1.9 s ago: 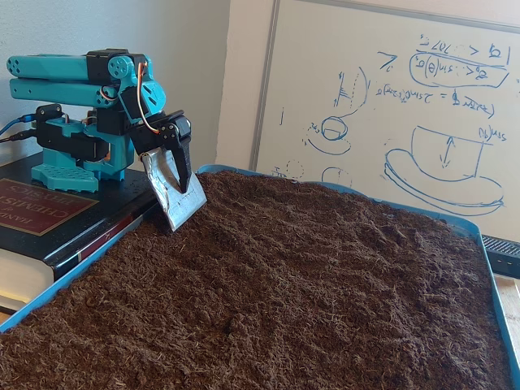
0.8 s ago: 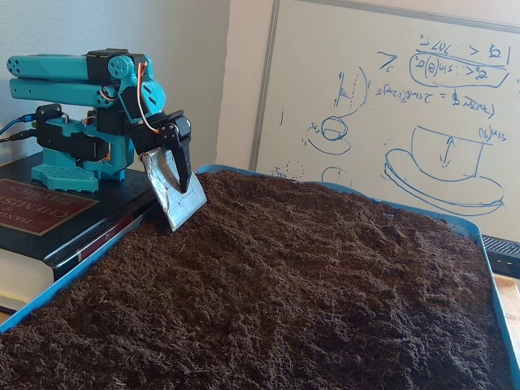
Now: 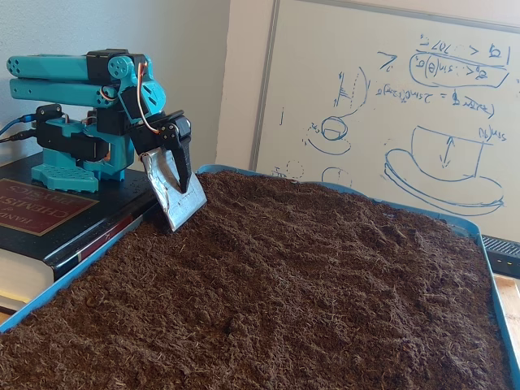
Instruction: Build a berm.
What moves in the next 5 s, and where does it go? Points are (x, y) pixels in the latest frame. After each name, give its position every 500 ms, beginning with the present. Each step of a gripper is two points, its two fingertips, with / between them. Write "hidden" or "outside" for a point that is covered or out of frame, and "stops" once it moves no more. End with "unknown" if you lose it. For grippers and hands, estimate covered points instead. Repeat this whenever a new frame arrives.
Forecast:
silver metal scoop: (173, 188) (181, 171) (189, 153) (205, 137) (222, 149) (218, 170) (215, 180) (224, 185) (239, 190) (260, 191) (275, 183)
black robot gripper: (184, 193)/(177, 195) (193, 175)/(186, 178) (202, 158)/(195, 161) (218, 144)/(211, 146) (231, 157)/(224, 157) (223, 178)/(217, 177) (219, 190)/(212, 189) (228, 197)/(222, 194) (244, 204)/(237, 201) (267, 203)/(259, 201) (284, 193)/(276, 192)

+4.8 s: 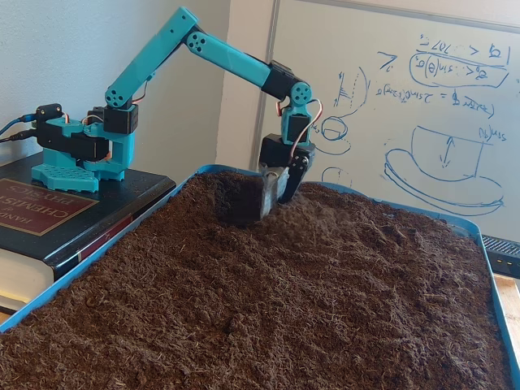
silver metal scoop: (272, 193) (280, 169) (287, 146) (295, 123) (233, 156) (195, 182) (191, 199) (210, 208) (241, 209) (276, 201) (303, 178)
black robot gripper: (281, 203)/(273, 202) (289, 179)/(281, 178) (297, 155)/(290, 155) (305, 131)/(298, 132) (240, 165)/(234, 164) (200, 192)/(193, 191) (196, 210)/(189, 208) (218, 220)/(210, 217) (252, 221)/(243, 218) (289, 210)/(279, 209) (315, 186)/(306, 187)

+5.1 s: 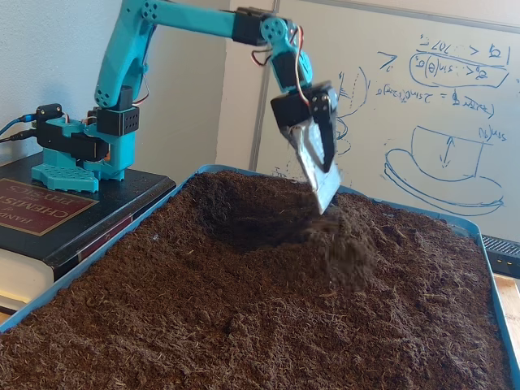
silver metal scoop: (315, 165) (248, 175) (185, 187) (180, 212) (179, 226) (193, 240) (223, 240) (256, 233) (280, 196) (272, 156) (210, 177)
black robot gripper: (326, 172)/(318, 174) (256, 182)/(249, 183) (191, 194)/(184, 193) (187, 218)/(180, 216) (187, 235)/(179, 233) (202, 252)/(193, 248) (236, 254)/(225, 251) (269, 246)/(258, 244) (292, 209)/(283, 209) (284, 170)/(276, 170) (219, 188)/(211, 187)

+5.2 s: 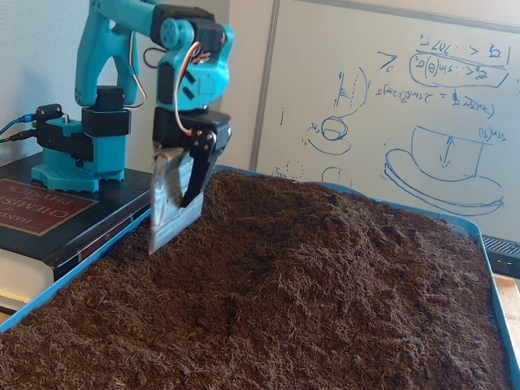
silver metal scoop: (175, 197) (167, 233) (168, 252) (173, 264) (192, 269) (226, 267) (251, 252) (267, 211) (327, 164) (376, 150) (385, 178)
black robot gripper: (183, 206)/(175, 205) (174, 240)/(166, 238) (176, 262)/(168, 259) (183, 276)/(174, 273) (203, 283)/(193, 280) (237, 281)/(228, 278) (265, 267)/(254, 265) (278, 222)/(270, 222) (341, 171)/(334, 174) (388, 150)/(382, 155) (394, 175)/(389, 180)

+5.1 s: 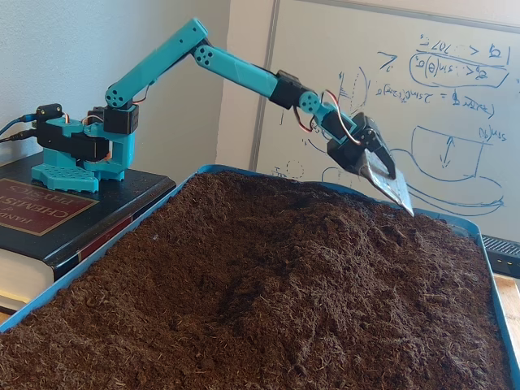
silver metal scoop: (385, 182) (395, 196) (397, 211) (384, 233) (370, 229) (359, 220) (342, 204) (380, 182) (410, 176) (406, 225) (391, 243)
black robot gripper: (394, 179)/(389, 184) (403, 190)/(398, 197) (407, 206)/(401, 213) (394, 232)/(387, 237) (378, 231)/(372, 234) (368, 225)/(361, 227) (350, 214)/(344, 214) (389, 185)/(382, 188) (420, 174)/(414, 180) (419, 228)/(412, 233) (404, 246)/(397, 250)

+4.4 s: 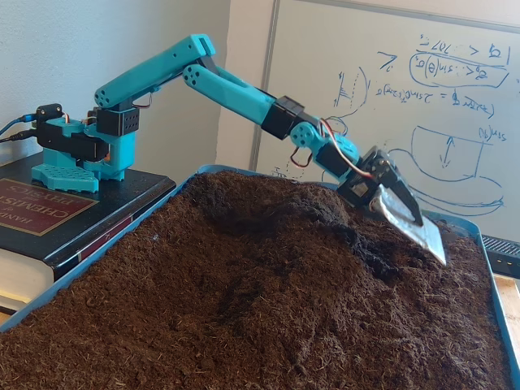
silver metal scoop: (409, 222) (394, 239) (379, 256) (364, 274) (352, 266) (334, 254) (330, 250) (332, 236) (363, 206) (385, 220) (378, 287)
black robot gripper: (422, 225)/(415, 230) (407, 242)/(400, 247) (392, 259)/(385, 264) (378, 276)/(370, 280) (364, 269)/(357, 272) (346, 260)/(338, 262) (341, 256)/(333, 258) (342, 244)/(335, 246) (377, 212)/(369, 216) (401, 224)/(394, 229) (396, 288)/(388, 293)

